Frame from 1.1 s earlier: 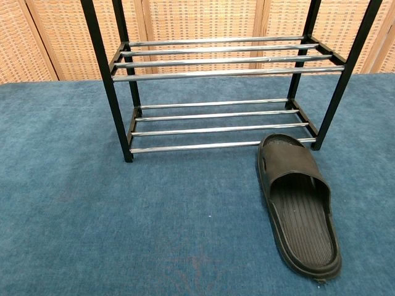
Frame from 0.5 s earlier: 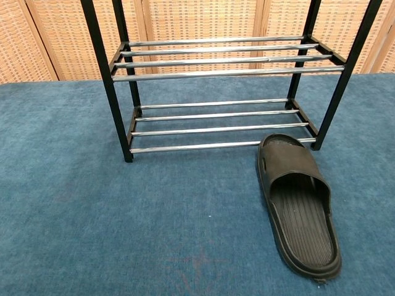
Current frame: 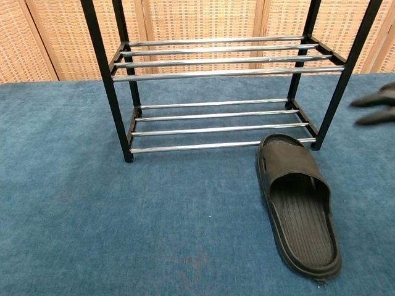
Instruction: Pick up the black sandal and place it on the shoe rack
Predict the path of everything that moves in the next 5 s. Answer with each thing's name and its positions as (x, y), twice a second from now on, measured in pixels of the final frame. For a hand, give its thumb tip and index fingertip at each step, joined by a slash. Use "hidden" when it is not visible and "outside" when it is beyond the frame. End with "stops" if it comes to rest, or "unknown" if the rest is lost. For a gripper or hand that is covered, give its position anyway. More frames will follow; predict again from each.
black sandal: (298, 205) (298, 205) (298, 205) (298, 205) (298, 205) (317, 216) (330, 191) (362, 180) (333, 109) (299, 61) (281, 40)
five-fingered robot hand: (394, 151)/(356, 123) (393, 231)/(302, 216) (379, 233)/(292, 224) (359, 249)/(270, 240) (354, 252)/(265, 244) (354, 270)/(291, 255) (370, 250)/(305, 239) (394, 271)/(349, 257) (378, 170)/(307, 163) (340, 115)/(271, 110) (313, 85)/(249, 80)

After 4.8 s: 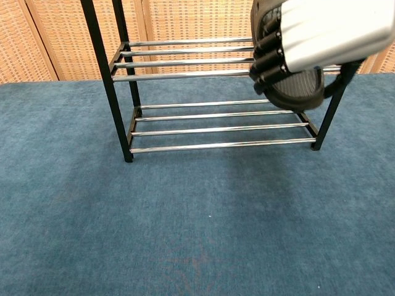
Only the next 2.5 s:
black sandal: (287, 44) (272, 33) (265, 38) (261, 41) stops
five-fingered robot hand: (322, 95)/(256, 91) (299, 70)/(238, 64) (296, 66)/(232, 62) (294, 64)/(228, 60) outside outside

